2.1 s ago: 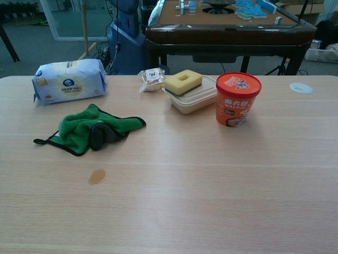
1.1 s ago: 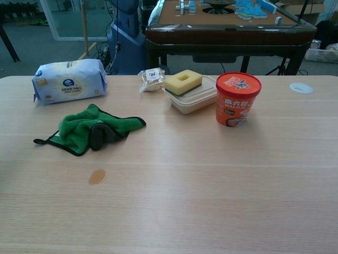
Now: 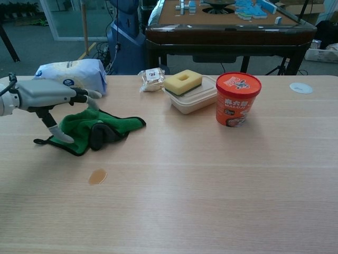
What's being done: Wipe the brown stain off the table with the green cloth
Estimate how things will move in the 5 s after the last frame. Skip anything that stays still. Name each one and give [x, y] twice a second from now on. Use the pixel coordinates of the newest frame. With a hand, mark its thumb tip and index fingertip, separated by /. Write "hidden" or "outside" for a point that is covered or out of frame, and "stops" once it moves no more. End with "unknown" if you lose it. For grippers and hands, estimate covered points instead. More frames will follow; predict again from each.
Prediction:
green cloth with black trim: [91, 130] [91, 130] [88, 132] [82, 139] [77, 151] [85, 179] [88, 180] [81, 165] [78, 162] [88, 182] [99, 207]
five-fingered robot hand: [73, 141]/[98, 110] [81, 142]/[95, 118] [81, 142]/[85, 122] [79, 145]/[72, 130] [78, 157]/[70, 141] [93, 194]/[87, 174] [99, 189]/[93, 170] [90, 161]/[83, 146] [85, 161]/[80, 145] [101, 198]/[99, 176] [108, 223]/[108, 198]

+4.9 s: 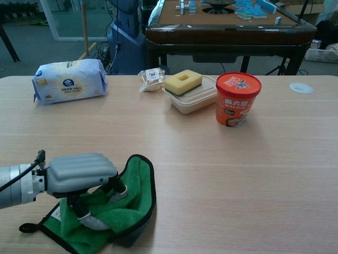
green cloth with black trim: [100, 208] [96, 201] [88, 178] [82, 142] [87, 99] [94, 115] [93, 120] [89, 123] [89, 127] stops
five-fingered robot hand: [109, 228]/[109, 202] [103, 204]/[103, 183] [95, 173]/[89, 155] [84, 132]/[78, 117] [86, 89]/[80, 75] [89, 96]/[101, 58] [80, 110]/[94, 69] [66, 117]/[83, 77] [62, 114]/[74, 75] [44, 110]/[52, 63] [20, 113]/[25, 59]

